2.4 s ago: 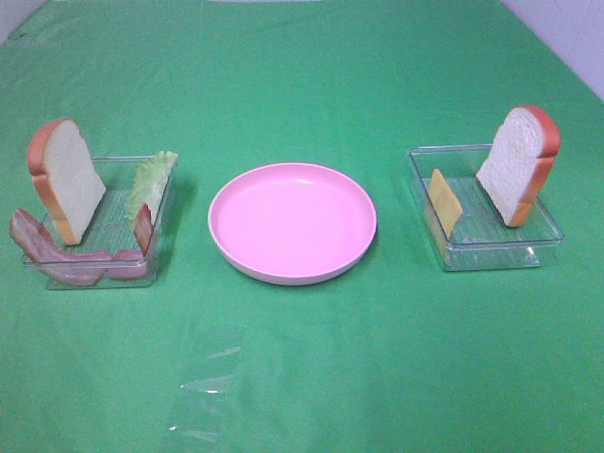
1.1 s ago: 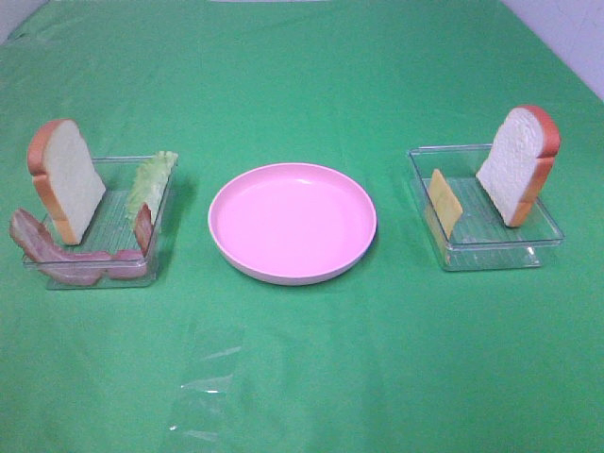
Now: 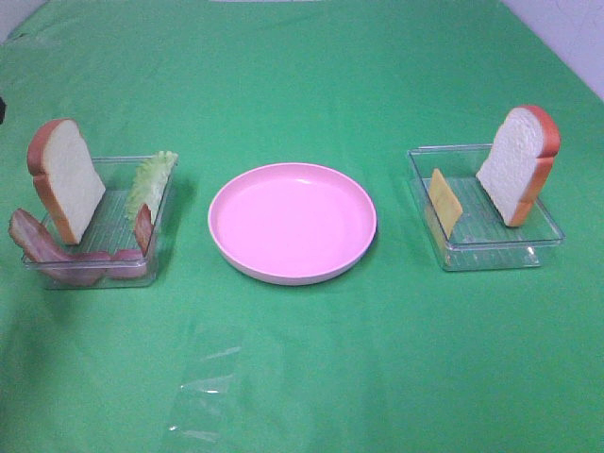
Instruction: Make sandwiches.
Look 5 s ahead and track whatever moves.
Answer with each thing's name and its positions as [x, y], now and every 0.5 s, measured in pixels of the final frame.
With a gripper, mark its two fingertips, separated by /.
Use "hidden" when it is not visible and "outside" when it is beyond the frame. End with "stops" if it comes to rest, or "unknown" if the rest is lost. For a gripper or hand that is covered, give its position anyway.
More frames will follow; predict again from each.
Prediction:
white bread slice: [66, 180] [66, 180] [66, 180] [67, 180] [65, 171] [65, 128] [94, 67] [210, 92] [319, 155] [317, 174] [316, 193]
black robot gripper: outside outside [23, 163]/[100, 152] [36, 159]/[84, 156] [43, 146]/[71, 149] [42, 102]/[69, 105] [69, 37]/[93, 40] [185, 62]/[207, 64] [296, 130]/[318, 131] [296, 149]/[318, 151] [296, 169]/[317, 171]

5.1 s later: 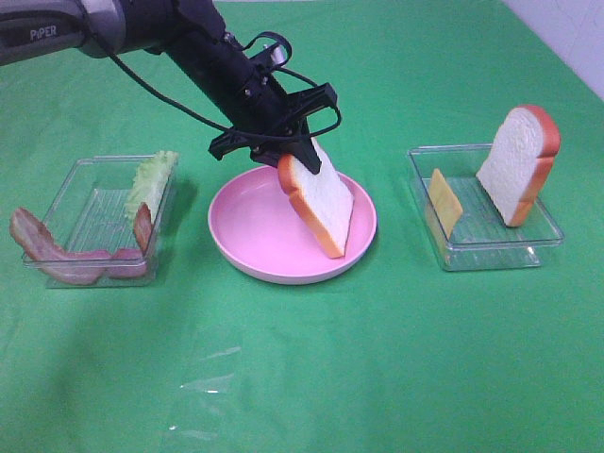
white bread slice: [316, 195] [303, 204] [290, 213] [285, 216] stops
black robot gripper: [296, 172]/[317, 174] [257, 136]/[305, 137] [218, 101]/[292, 101] [136, 43]/[227, 42] [77, 70]/[169, 63] [101, 138]/[185, 129] [119, 190]/[198, 181] [126, 195]/[199, 187] [140, 192]/[186, 185] [153, 187]/[174, 186] [154, 184]/[172, 184]

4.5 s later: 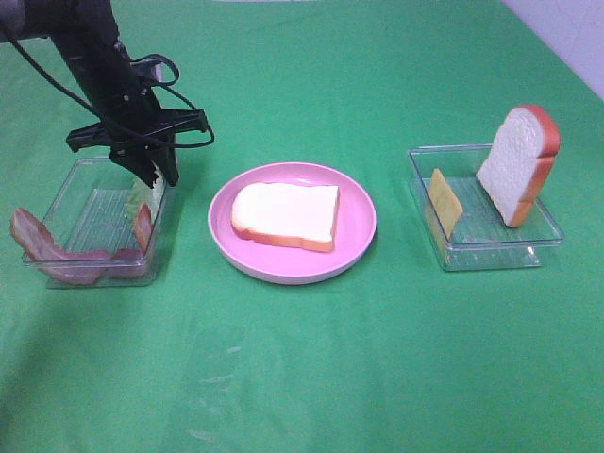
green lettuce leaf: [147, 190] [147, 188] [147, 186] [146, 184] [147, 187] [147, 189] [147, 190] [147, 188] [146, 186] [176, 160] [233, 142]
black robot gripper: [154, 187]/[174, 186] [154, 184]/[171, 184] [154, 181]/[169, 182] [155, 178]/[167, 180] [155, 181]/[168, 183] [155, 183]/[170, 185] [155, 183]/[169, 186] [152, 180]/[163, 182] [149, 176]/[157, 179] [172, 145]/[181, 147] [227, 126]/[236, 128]

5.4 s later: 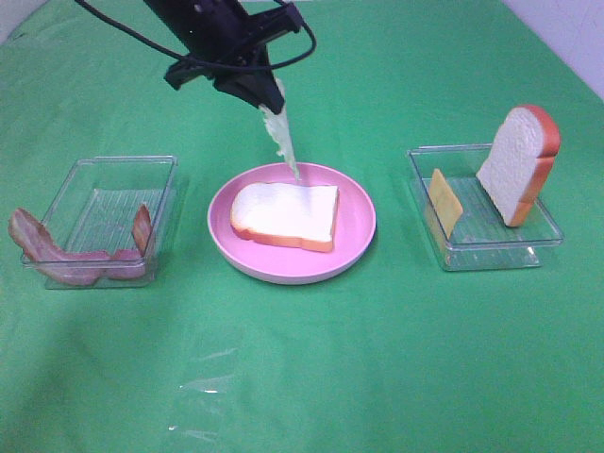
green lettuce leaf: [278, 127] [339, 178] [300, 203] [297, 205] [293, 207] stops
black robot gripper: [271, 111]/[279, 112] [331, 162]/[340, 162] [276, 185]/[283, 187] [268, 181]/[286, 184] [237, 113]/[286, 114] [205, 41]/[287, 39] [134, 72]/[228, 85] [84, 158]/[186, 173] [59, 227]/[165, 232] [88, 227]/[186, 224] [97, 226]/[175, 225]

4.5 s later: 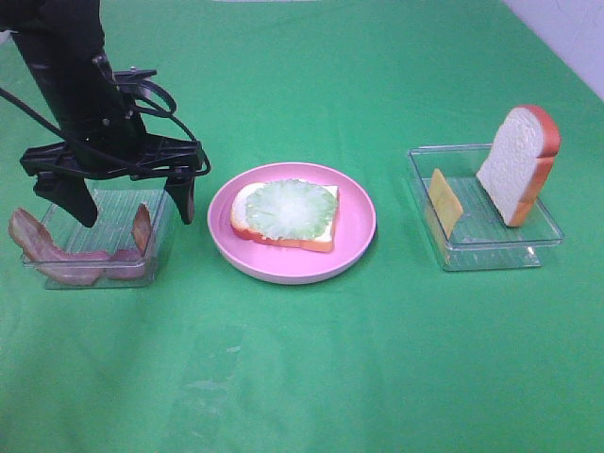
reddish bacon strip: [135, 247] [135, 247] [135, 247] [135, 247] [134, 247] [141, 219] [176, 136] [298, 158] [323, 187] [300, 205] [288, 207]
black robot gripper: [90, 226]/[188, 224] [98, 226]/[175, 225] [106, 230]/[159, 230] [113, 243]/[154, 243] [128, 236]/[148, 237] [135, 200]/[144, 201] [160, 115]/[169, 116] [285, 139]/[294, 138] [305, 175]/[314, 175] [261, 198]/[276, 198] [235, 202]/[280, 199]

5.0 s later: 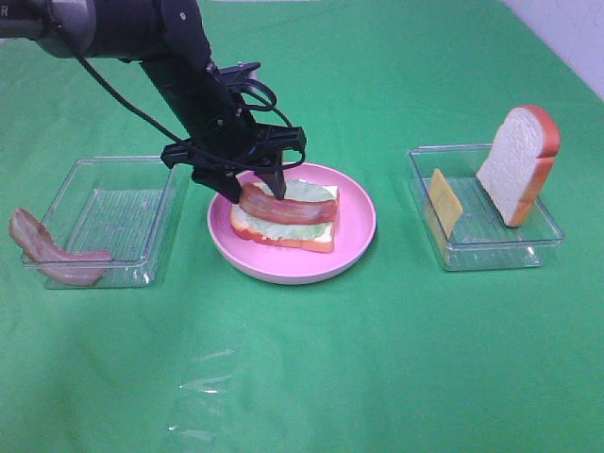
black robot gripper: [235, 202]/[280, 199] [201, 172]/[284, 166] [111, 161]/[203, 167] [30, 175]/[96, 189] [0, 213]/[24, 218] [0, 224]/[41, 214] [0, 235]/[60, 223] [0, 241]/[67, 229] [1, 242]/[58, 231] [19, 234]/[51, 230] [34, 228]/[45, 228]

